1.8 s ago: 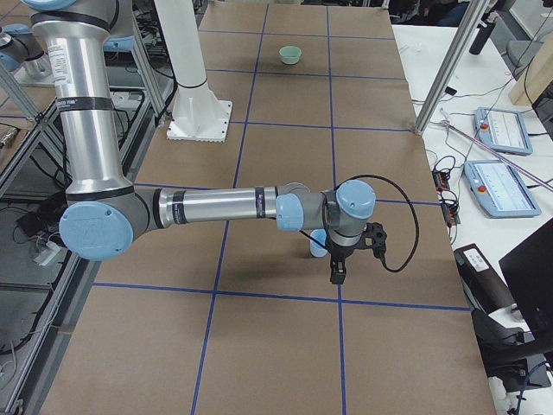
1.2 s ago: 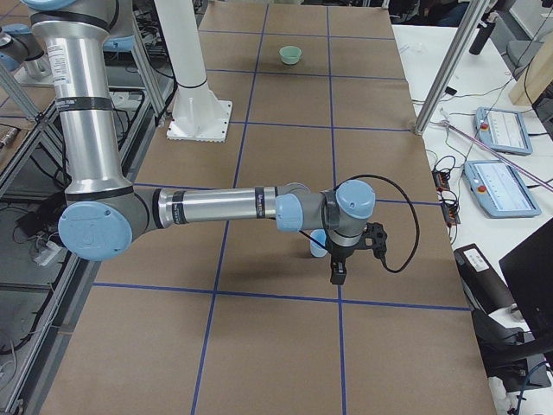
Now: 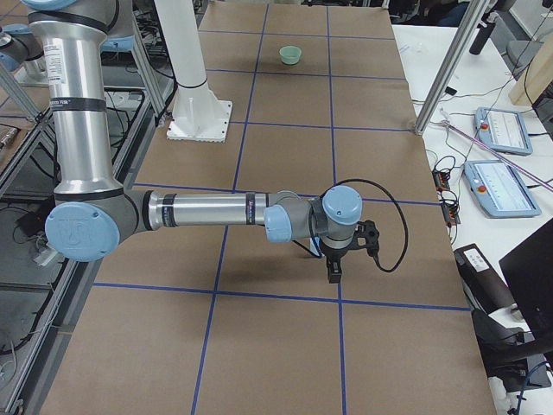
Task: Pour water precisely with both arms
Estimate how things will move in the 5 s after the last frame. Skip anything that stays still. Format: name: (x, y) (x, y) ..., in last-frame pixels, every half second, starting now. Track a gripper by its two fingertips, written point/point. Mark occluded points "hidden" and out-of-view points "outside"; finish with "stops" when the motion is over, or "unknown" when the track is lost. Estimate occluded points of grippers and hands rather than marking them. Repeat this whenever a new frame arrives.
pale green bowl: (290, 54) (290, 54) (290, 54) (290, 54) (290, 54) (290, 55) (289, 56) (290, 57) (296, 60) (302, 71) (303, 88)
robot's left gripper: (311, 1)/(310, 7) (306, 22)/(304, 28) (299, 36)/(297, 41) (294, 42)/(291, 47) (293, 45)/(290, 50) (292, 48)/(290, 51) (291, 51)/(291, 51) (289, 54)/(289, 54) (296, 57)/(296, 58) (302, 64)/(302, 64) (303, 82)/(304, 82)

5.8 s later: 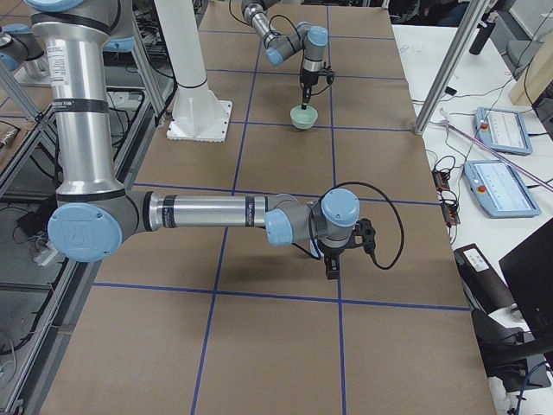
robot's left gripper: (304, 109)/(304, 109) (303, 113)/(303, 113) (302, 112)/(302, 115) (308, 101)/(308, 109) (314, 92)/(315, 99) (315, 86)/(316, 92) stops
robot's right gripper: (326, 245)/(330, 273) (326, 245)/(330, 273) (326, 244)/(330, 272) (325, 243)/(330, 271) (317, 242)/(326, 269) (310, 238)/(324, 262) (307, 239)/(323, 260) (307, 238)/(324, 258) stops

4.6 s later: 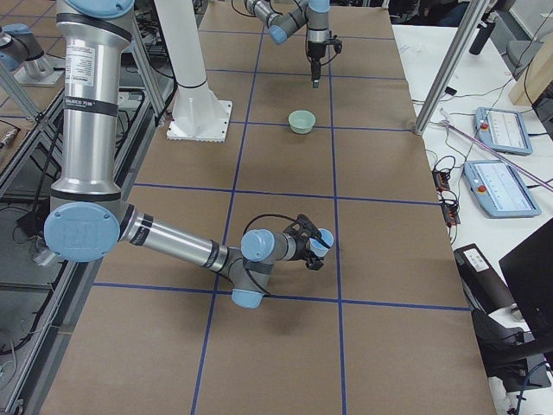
light blue cup: (321, 242) (321, 242) (322, 242) (322, 242) (322, 241) (325, 236) (333, 217) (341, 198) (335, 154) (312, 126) (297, 118)
robot's left gripper: (314, 83)/(316, 89) (314, 83)/(315, 89) (315, 81)/(316, 88) (315, 80)/(317, 86) (315, 80)/(316, 86) (315, 78)/(316, 85) (314, 78)/(316, 84) (315, 77)/(317, 83) (320, 72)/(322, 79) (323, 67)/(325, 74) (325, 62)/(327, 68)
robot's right gripper: (306, 240)/(322, 259) (305, 236)/(321, 256) (307, 234)/(322, 254) (310, 236)/(324, 256) (313, 234)/(327, 253) (316, 232)/(330, 251) (318, 232)/(329, 246) (332, 202)/(343, 216) (339, 155)/(349, 166) (308, 118)/(317, 125) (291, 118)/(300, 123)

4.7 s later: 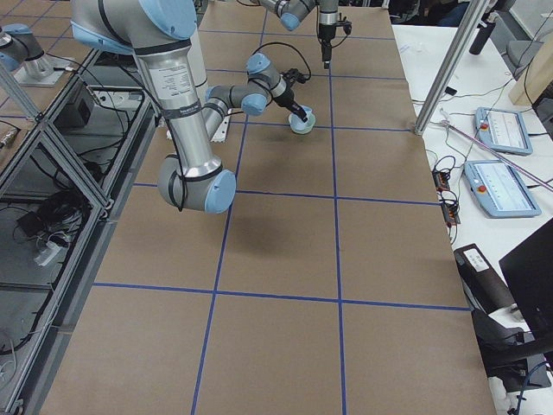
robot's right gripper: (299, 115)/(308, 121) (289, 117)/(298, 122) (288, 116)/(297, 119) (288, 118)/(298, 119) (288, 118)/(300, 118) (290, 120)/(302, 118) (292, 121)/(304, 119) stops

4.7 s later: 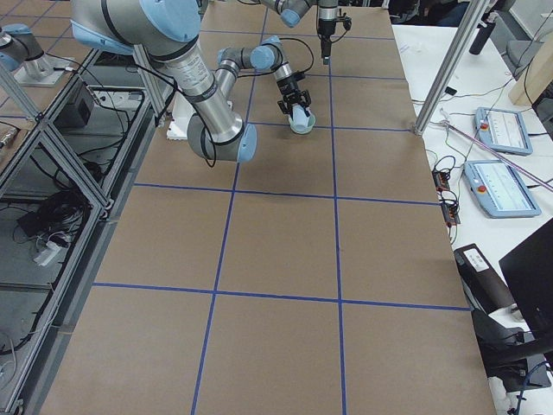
light blue cup: (300, 116) (300, 116) (300, 118) (307, 136) (313, 155) (320, 173) (317, 194) (314, 219) (312, 233) (311, 236) (311, 239)
robot's right gripper: (296, 122)/(308, 118) (296, 121)/(308, 117) (296, 122)/(307, 119) (302, 124)/(313, 125) (309, 144)/(320, 150) (315, 170)/(326, 179) (311, 197)/(321, 210) (310, 217)/(319, 232) (309, 228)/(318, 243) (309, 230)/(318, 246) (306, 229)/(318, 250)

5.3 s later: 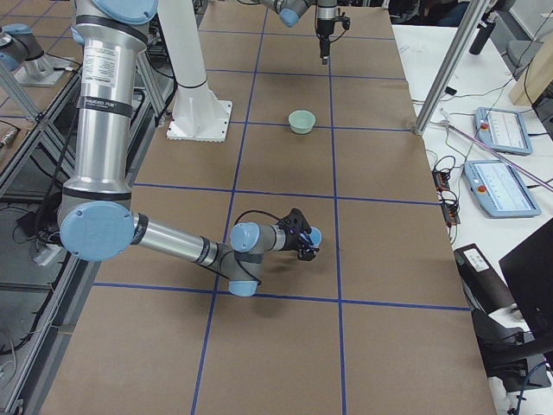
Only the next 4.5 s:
pale green bowl: (302, 122) (302, 122) (302, 122) (302, 122) (302, 122) (302, 122) (302, 122) (302, 120) (313, 103) (323, 86)
robot's left gripper: (322, 60)/(324, 66) (319, 64)/(322, 70) (305, 80)/(306, 87) (293, 95)/(293, 103) (294, 102)/(295, 111) (297, 103)/(297, 112) (300, 109)/(302, 117) (303, 113)/(304, 115) (307, 109)/(307, 110) (320, 85)/(320, 85)
robot's right gripper: (306, 229)/(318, 250) (305, 226)/(318, 246) (306, 224)/(318, 245) (312, 225)/(325, 248) (329, 228)/(341, 253) (339, 233)/(347, 260) (343, 237)/(350, 266) (341, 233)/(348, 263) (341, 226)/(348, 256) (337, 225)/(342, 254)

